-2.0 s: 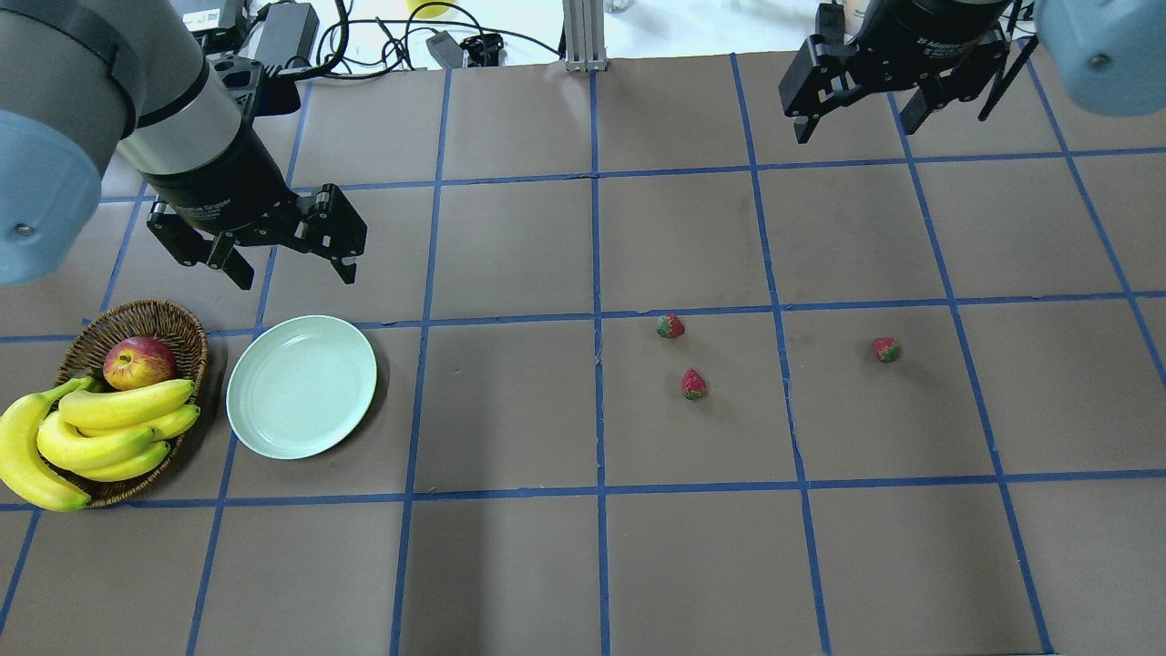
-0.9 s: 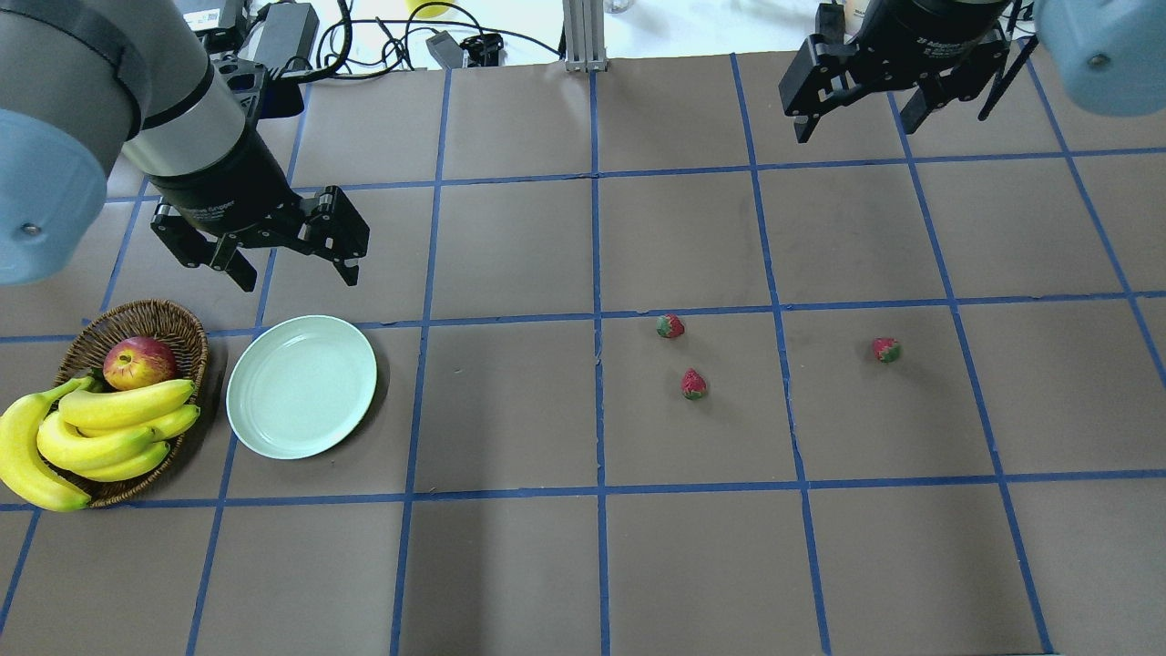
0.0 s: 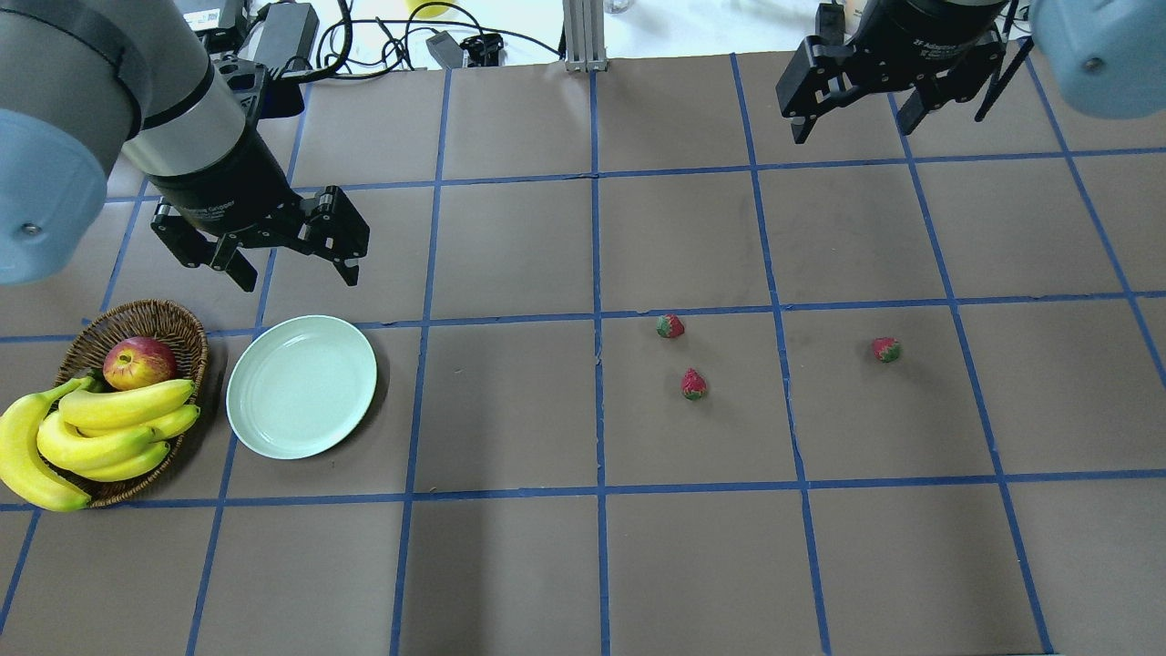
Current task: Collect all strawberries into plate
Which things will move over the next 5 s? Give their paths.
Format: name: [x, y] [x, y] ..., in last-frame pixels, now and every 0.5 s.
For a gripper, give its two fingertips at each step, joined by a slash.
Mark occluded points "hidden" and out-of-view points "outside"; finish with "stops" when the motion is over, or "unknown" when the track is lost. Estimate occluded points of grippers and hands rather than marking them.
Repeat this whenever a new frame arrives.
robot's right gripper: [801, 134]/[899, 126] [781, 163]/[874, 157] [680, 218]/[757, 218] [637, 280]/[704, 289] [639, 312]/[701, 321] [644, 312]/[698, 322] [659, 326]/[686, 331] [649, 308]/[674, 314] [538, 336]/[564, 342] [495, 392]/[520, 398] [487, 393]/[531, 404]

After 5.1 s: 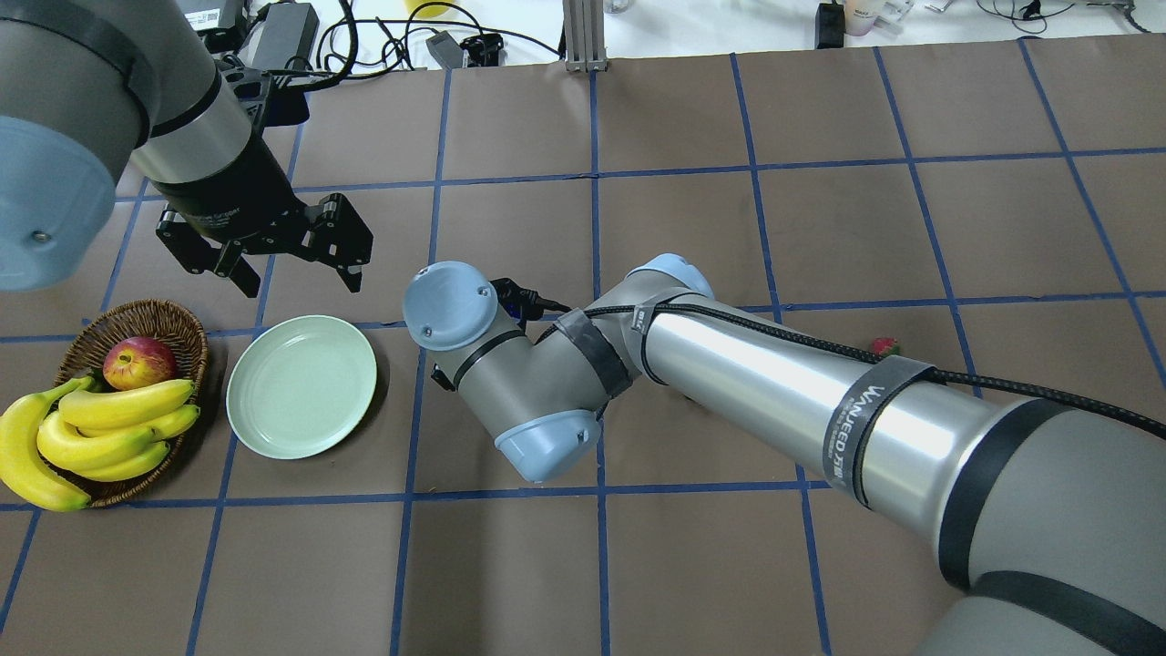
red strawberry: hidden hidden [694, 384] [694, 384] [693, 376] [691, 368] [691, 363] hidden hidden hidden [489, 355]
robot's right gripper: [484, 386]/[536, 399] [593, 343]/[663, 354] [662, 378]/[728, 380] [663, 378]/[723, 375] [670, 386]/[724, 380] [686, 381]/[711, 379] [656, 327]/[680, 328] [543, 310]/[566, 313] [492, 345]/[514, 349] [479, 344]/[522, 356] [568, 300]/[638, 312]

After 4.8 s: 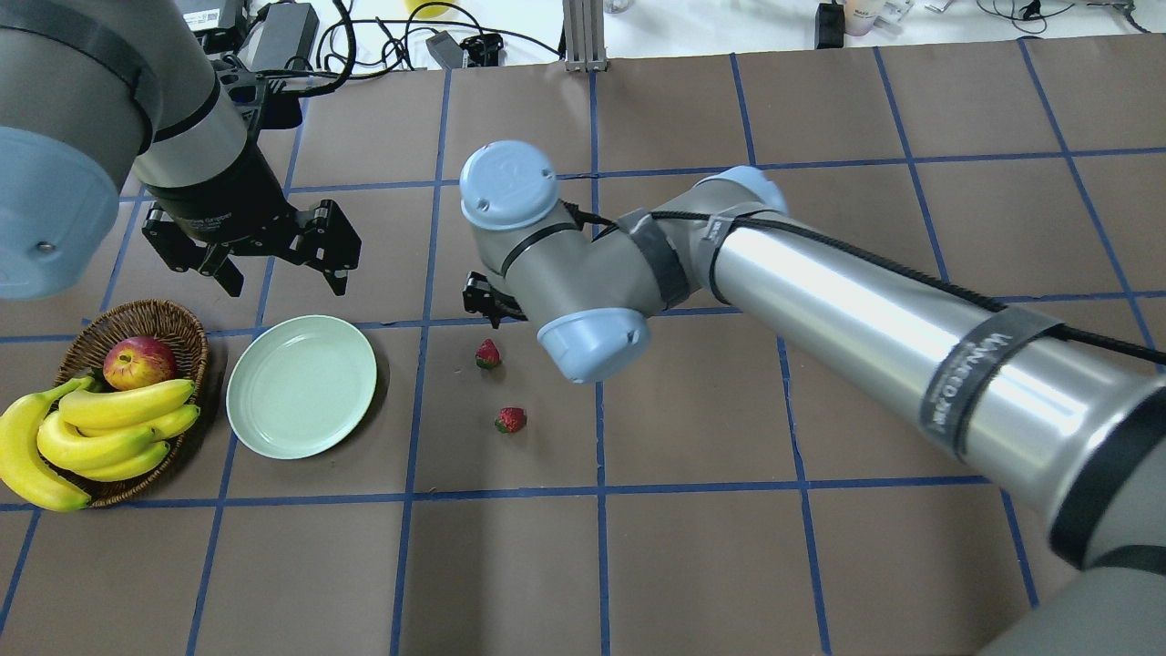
red strawberry: hidden [885, 348] [885, 348] [885, 348] [885, 348] [882, 339] [873, 319] [782, 316] [628, 326] [573, 334] [565, 339]
robot's right gripper: [502, 320]/[568, 336] [726, 259]/[803, 265] [858, 308]/[929, 301] [859, 340]/[920, 325] [854, 349]/[909, 333] [869, 345]/[890, 339] [846, 301]/[868, 299] [679, 285]/[702, 287] [566, 326]/[588, 329] [540, 334]/[562, 340] [540, 318]/[604, 331]

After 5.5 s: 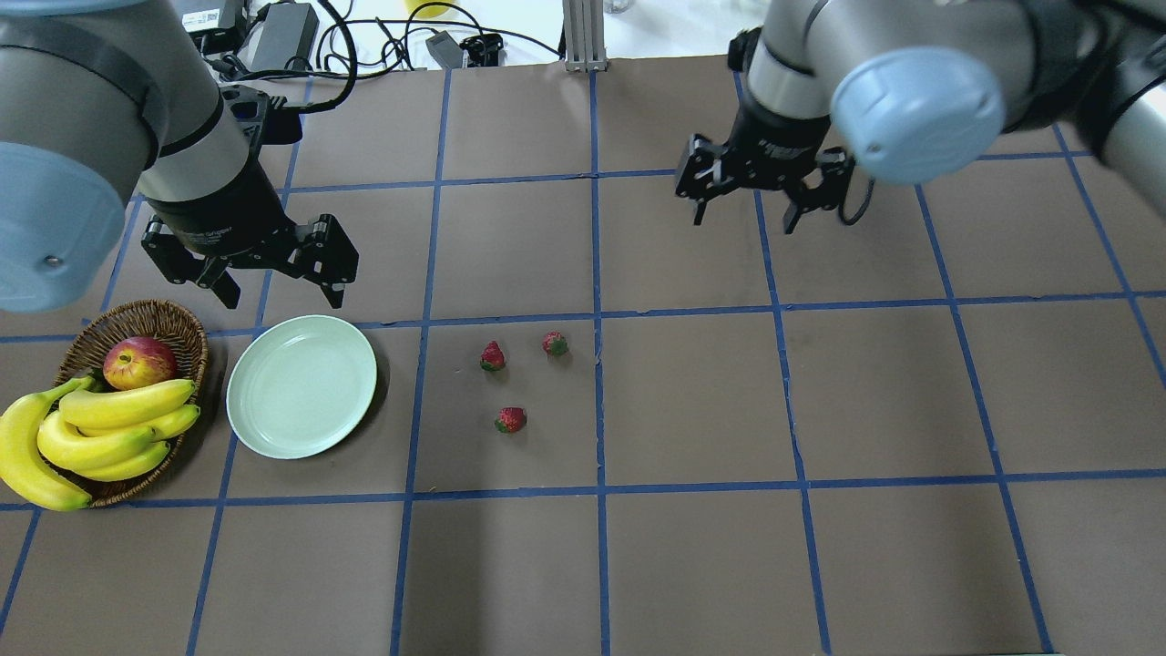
red strawberry: [492, 357] [492, 357] [492, 357] [492, 357] [492, 357] [492, 357] [486, 340] [416, 336] [334, 334] [286, 349] [312, 361]
robot's left gripper: [244, 305]/[337, 299] [256, 311]/[345, 304] [343, 322]/[415, 302] [407, 344]/[470, 323] [439, 357]/[500, 337] [457, 363]/[512, 345] [483, 348]/[503, 342] [399, 303]/[421, 299] [291, 327]/[314, 326] [280, 371]/[303, 369] [267, 366]/[317, 363]
robot's right gripper: [696, 221]/[777, 230] [861, 102]/[966, 98] [894, 123]/[998, 117] [900, 155]/[1007, 146] [894, 164]/[999, 154] [813, 180]/[918, 169] [777, 157]/[880, 146] [774, 146]/[877, 136] [781, 143]/[883, 136] stops

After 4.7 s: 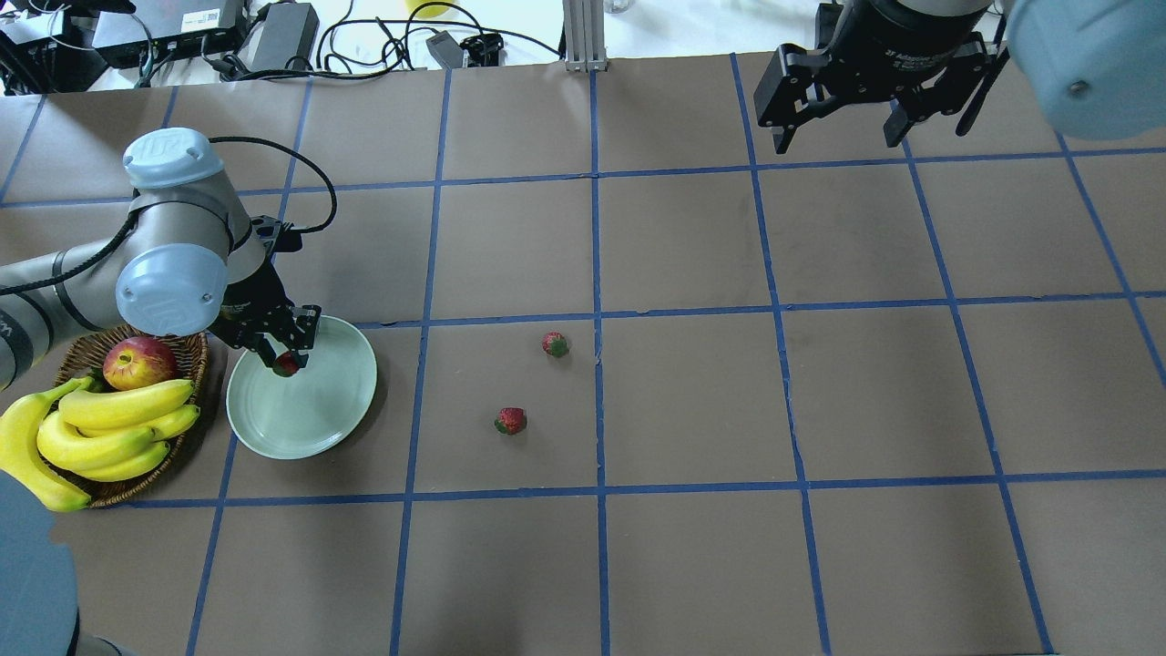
red strawberry: [286, 363] [323, 359] [334, 353] stops
red strawberry: [556, 344] [556, 344] [556, 344] [556, 344] [556, 344] [555, 344] [521, 316] [428, 309] [301, 331] [290, 364] [304, 406]
robot's left gripper: [279, 374]/[305, 373] [273, 348]/[336, 343] [370, 310]/[433, 294] [473, 311]/[528, 278] [521, 336]/[571, 298] [539, 351]/[565, 332] [520, 322]/[539, 312] [409, 289]/[432, 284] [294, 335]/[317, 333] [284, 381]/[308, 378] [300, 338]/[365, 326]

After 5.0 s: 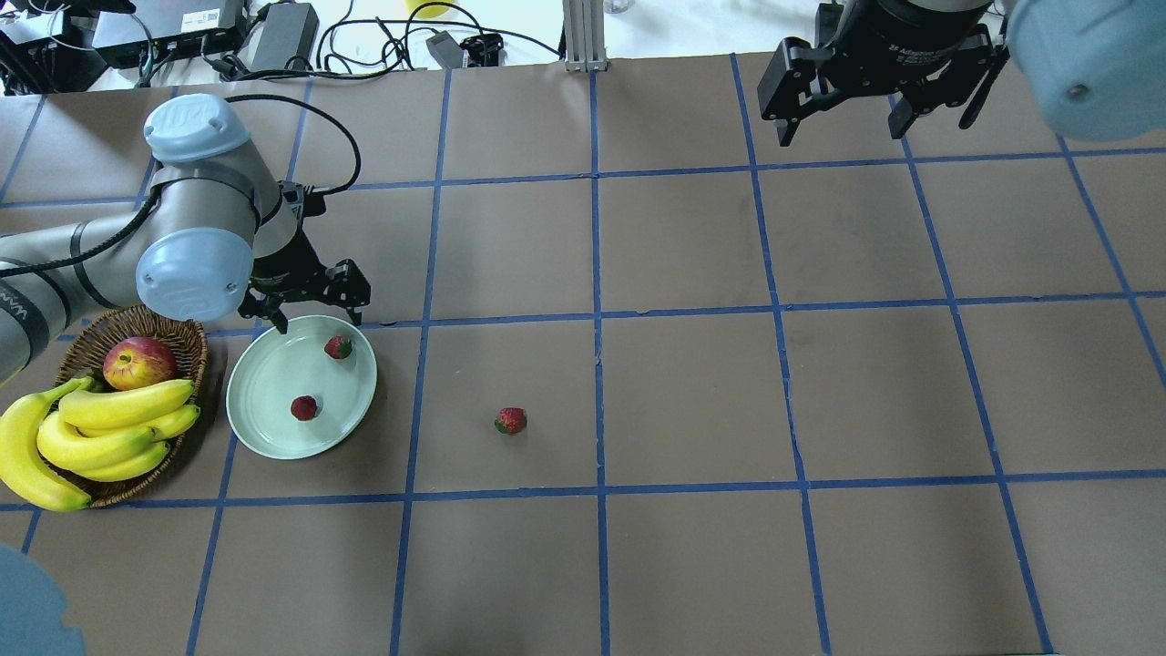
red strawberry: [510, 421] [510, 421] [510, 421] [511, 421] [523, 421] [523, 423] [523, 423] [523, 423] [517, 410] [506, 384] [369, 348]
robot's left gripper: [291, 342]/[355, 332] [428, 340]/[492, 315] [483, 391]/[544, 362] [488, 412]/[544, 385] [511, 406]/[523, 400] [496, 370]/[497, 370] [490, 408]/[527, 390] [482, 435]/[542, 408] [512, 435]/[534, 425] [484, 384]/[506, 375] [357, 352]/[382, 345]

